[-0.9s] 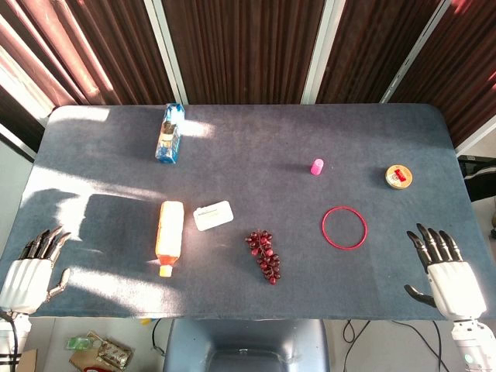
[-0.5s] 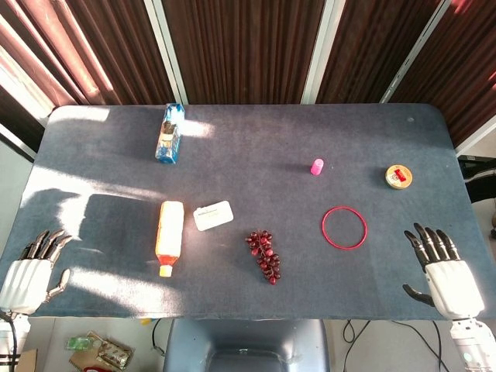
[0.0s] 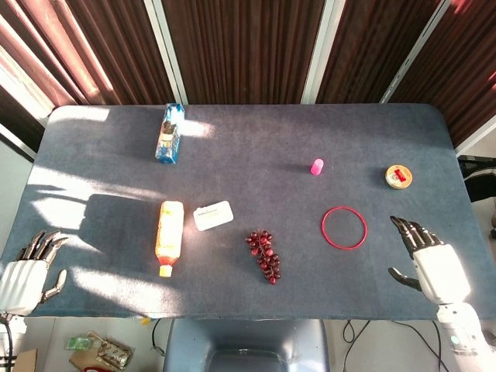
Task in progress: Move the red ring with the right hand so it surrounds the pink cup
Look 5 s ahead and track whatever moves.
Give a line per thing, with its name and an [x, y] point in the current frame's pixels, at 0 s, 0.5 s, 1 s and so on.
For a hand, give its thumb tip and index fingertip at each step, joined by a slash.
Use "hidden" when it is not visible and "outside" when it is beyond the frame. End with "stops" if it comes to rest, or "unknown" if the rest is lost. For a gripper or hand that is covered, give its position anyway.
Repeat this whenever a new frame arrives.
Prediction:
red ring: [344, 228] [344, 228] [344, 228] [344, 228] [344, 228] [344, 228] [344, 228] [347, 227] [353, 225] [354, 215] [354, 184]
right robot hand: [389, 270]/[391, 217] [371, 256]/[373, 239] [360, 246]/[360, 237] [354, 250]/[353, 241] [352, 251]/[351, 244] [352, 250]/[352, 243] [354, 248]/[354, 243] [356, 248]/[355, 244] [357, 246]/[357, 242] [359, 237]/[359, 232] [357, 209]/[358, 203]

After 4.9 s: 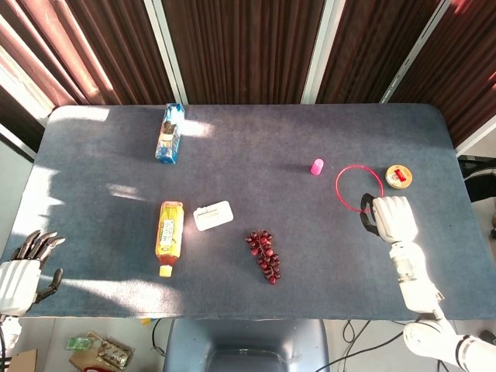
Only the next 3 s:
red ring: [359, 188] [336, 165] [325, 164] [318, 172] stops
right robot hand: [362, 214]/[363, 208] [339, 188]/[340, 183] [327, 184]/[328, 179] [319, 191]/[320, 186] [319, 193]/[317, 173] [345, 216]/[344, 181] [391, 259]/[392, 210]

